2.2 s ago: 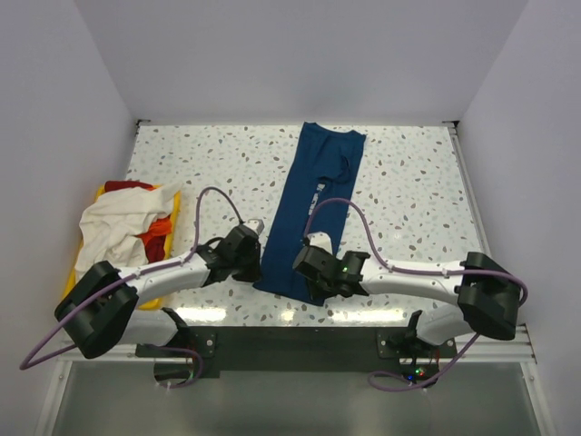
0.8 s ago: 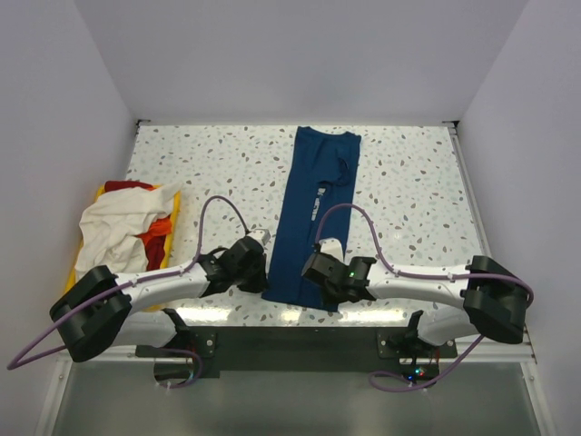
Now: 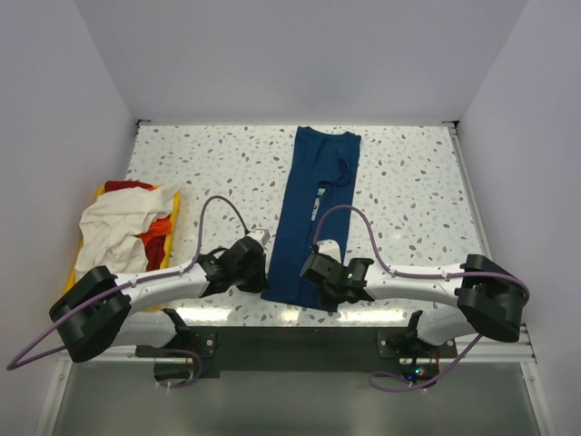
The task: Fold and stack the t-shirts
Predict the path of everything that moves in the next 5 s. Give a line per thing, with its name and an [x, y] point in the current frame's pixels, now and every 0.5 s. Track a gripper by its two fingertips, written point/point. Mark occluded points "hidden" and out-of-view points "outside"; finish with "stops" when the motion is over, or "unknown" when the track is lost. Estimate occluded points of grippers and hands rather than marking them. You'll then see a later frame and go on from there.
robot's left gripper: [267, 286]/[267, 286] [267, 286]/[267, 286] [266, 286]/[266, 286] [266, 286]/[266, 286] [266, 287]/[266, 287] [271, 294]/[271, 294] [264, 269]/[276, 272] [299, 292]/[308, 298] [311, 299]/[320, 305] [312, 301]/[316, 304] [312, 296]/[313, 296]
robot's right gripper: [322, 299]/[325, 298] [325, 299]/[325, 299] [337, 299]/[337, 299] [341, 299]/[342, 299] [339, 301]/[359, 298] [344, 283]/[362, 285] [340, 274]/[356, 275] [341, 269]/[355, 270] [342, 273]/[356, 274] [343, 276]/[357, 278] [343, 277]/[357, 279]

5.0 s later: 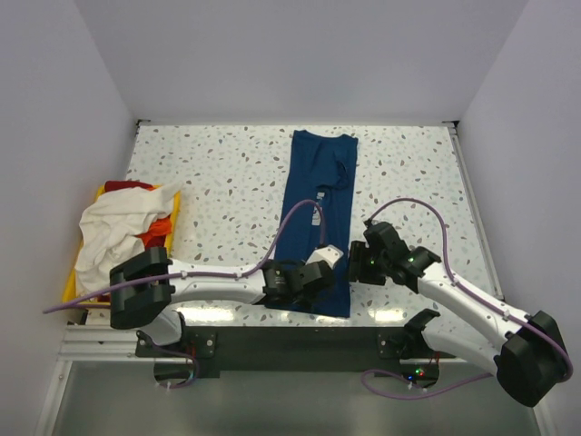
dark blue t-shirt: [316, 225] [314, 225] [313, 226] [313, 226] [313, 226] [313, 227] [313, 232] [314, 228] [314, 214] [313, 207] [313, 202]
robot's left gripper: [312, 295]/[313, 296] [303, 298]/[303, 298] [294, 301]/[297, 303] [275, 280]/[285, 283] [259, 300]/[271, 303] [270, 301]/[273, 301] [273, 312]/[273, 312] [281, 303]/[281, 303] [290, 259]/[290, 259] [289, 221]/[289, 221] [288, 197]/[288, 197]
robot's right gripper: [343, 277]/[358, 279] [343, 277]/[358, 279] [343, 284]/[357, 286] [332, 303]/[344, 306] [332, 311]/[341, 315] [329, 313]/[336, 316] [339, 316]/[339, 316] [344, 308]/[345, 308] [335, 268]/[335, 268] [333, 227]/[333, 227] [336, 208]/[336, 208]

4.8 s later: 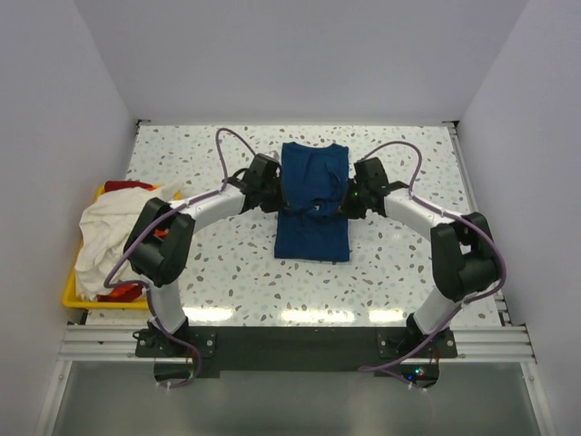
robot's left gripper: [289, 207]/[289, 207] [288, 192]/[288, 192] [282, 190]/[291, 188] [288, 180]/[289, 180] [294, 196]/[294, 196] [290, 191]/[290, 191] [294, 176]/[296, 176] [288, 198]/[290, 198] [284, 211]/[285, 211] [282, 230]/[283, 229] [280, 239]/[280, 239]
robot's right gripper: [336, 214]/[336, 214] [336, 201]/[336, 201] [338, 195]/[346, 199] [329, 190]/[338, 193] [327, 197]/[332, 199] [337, 191]/[342, 193] [339, 179]/[344, 181] [334, 176]/[337, 177] [330, 175]/[335, 178] [339, 167]/[345, 170] [341, 246]/[346, 249]

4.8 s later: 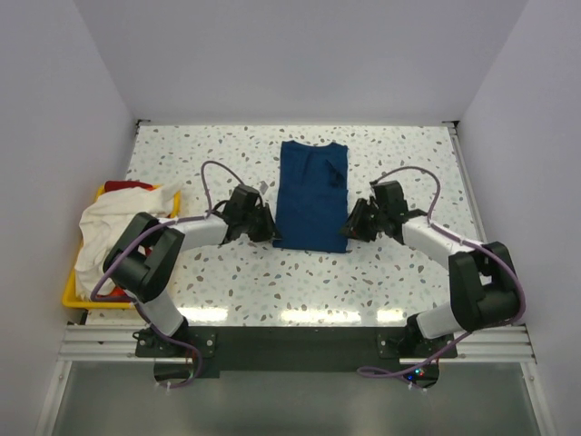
dark blue t-shirt: [312, 198] [312, 198] [312, 198] [312, 198] [312, 199] [312, 199] [312, 199] [312, 202] [310, 220] [310, 238] [310, 222]
robot's left gripper: [281, 237]/[281, 237] [281, 240]/[281, 240] [280, 240]/[280, 240] [280, 240]/[280, 240] [275, 242]/[279, 241] [269, 247]/[278, 245] [275, 245]/[282, 244] [280, 246]/[280, 246] [277, 271]/[277, 271] [271, 282]/[272, 282] [276, 233]/[276, 233]
robot's right gripper: [339, 232]/[344, 234] [343, 251]/[347, 253] [335, 238]/[339, 240] [339, 245]/[342, 247] [346, 248]/[353, 252] [344, 251]/[352, 255] [341, 249]/[348, 253] [344, 251]/[344, 251] [352, 268]/[352, 268] [359, 284]/[359, 284] [354, 238]/[354, 238]

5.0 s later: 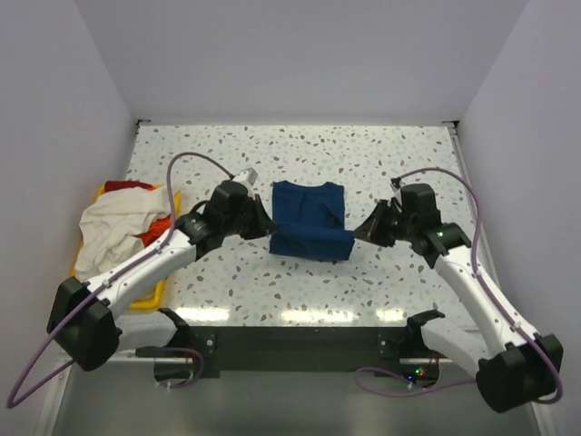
dark blue t-shirt: [310, 221] [309, 211] [308, 204] stops
robot's left gripper: [276, 229]/[276, 229] [283, 181]/[284, 181] [282, 170]/[287, 167] [269, 161]/[275, 157] [283, 196]/[283, 196] [281, 210]/[281, 210] [287, 216]/[287, 216] [292, 184]/[292, 184] [283, 182]/[283, 182] [283, 174]/[287, 173] [288, 164]/[292, 163]
robot's right gripper: [353, 234]/[353, 234] [342, 177]/[342, 177] [342, 173]/[342, 173] [345, 165]/[353, 171] [318, 171]/[327, 175] [319, 177]/[327, 180] [323, 171]/[330, 175] [320, 186]/[328, 190] [326, 226]/[332, 231] [334, 203]/[344, 209] [333, 197]/[348, 203]

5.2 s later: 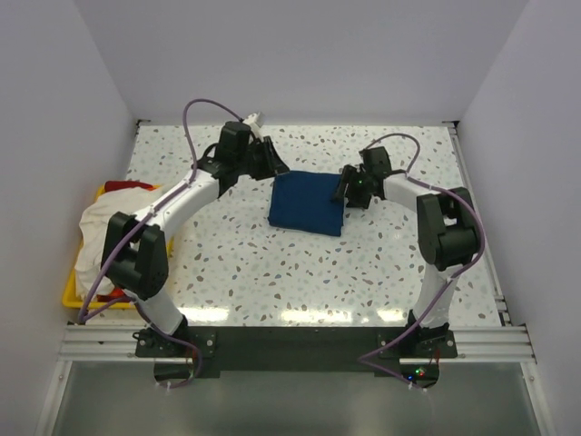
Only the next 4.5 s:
dark blue t-shirt: [307, 203] [316, 196] [352, 174] [384, 157] [407, 150] [414, 148] [419, 148] stops
robot's left gripper: [284, 171]/[289, 170] [275, 183]/[279, 182] [255, 202]/[260, 203] [245, 219]/[250, 220] [243, 223]/[248, 223] [243, 224]/[248, 225] [243, 225]/[248, 225] [243, 223]/[248, 223] [239, 218]/[245, 218] [237, 220]/[243, 221]
robot's right gripper: [332, 199]/[346, 205] [337, 200]/[337, 200] [380, 164]/[380, 164] [407, 155]/[407, 155] [436, 143]/[436, 143] [440, 142]/[440, 142] [433, 142]/[457, 141] [415, 147]/[442, 147] [322, 190]/[353, 188] [326, 222]/[358, 220]

